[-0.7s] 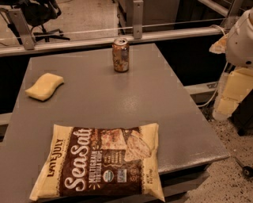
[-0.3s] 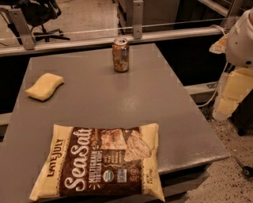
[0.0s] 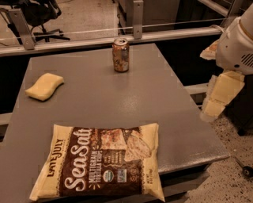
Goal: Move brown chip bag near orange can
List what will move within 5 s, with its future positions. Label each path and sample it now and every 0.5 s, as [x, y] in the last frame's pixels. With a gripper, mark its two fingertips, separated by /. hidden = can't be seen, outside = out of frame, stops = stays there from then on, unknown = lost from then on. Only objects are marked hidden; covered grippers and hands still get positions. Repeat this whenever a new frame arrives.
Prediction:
brown chip bag: [101, 161] [101, 161] [101, 161] [101, 161] [101, 161] [101, 162] [102, 164] [113, 151] [136, 126] [164, 99] [180, 82]
robot gripper: [206, 119]/[202, 56] [165, 119]/[167, 70] [133, 126]/[138, 85] [115, 153]/[121, 101] [105, 165]/[112, 113] [103, 163]/[108, 125] [106, 148]/[107, 136] [117, 133]/[119, 125] [140, 109]/[143, 103] [167, 83]/[169, 78] [182, 66]/[183, 62]

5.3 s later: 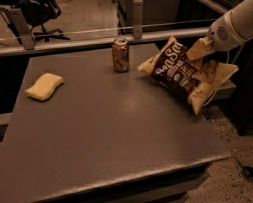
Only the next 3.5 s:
brown chip bag: [187, 73] [179, 64] [169, 61] [157, 62] [151, 66] [148, 71] [148, 73] [149, 74]
robot gripper: [188, 57]/[189, 53] [179, 47]/[181, 45] [169, 45]/[172, 43] [157, 45]/[161, 44] [152, 52]/[156, 51] [150, 62]/[154, 61] [144, 61]/[166, 65] [139, 58]/[178, 66]

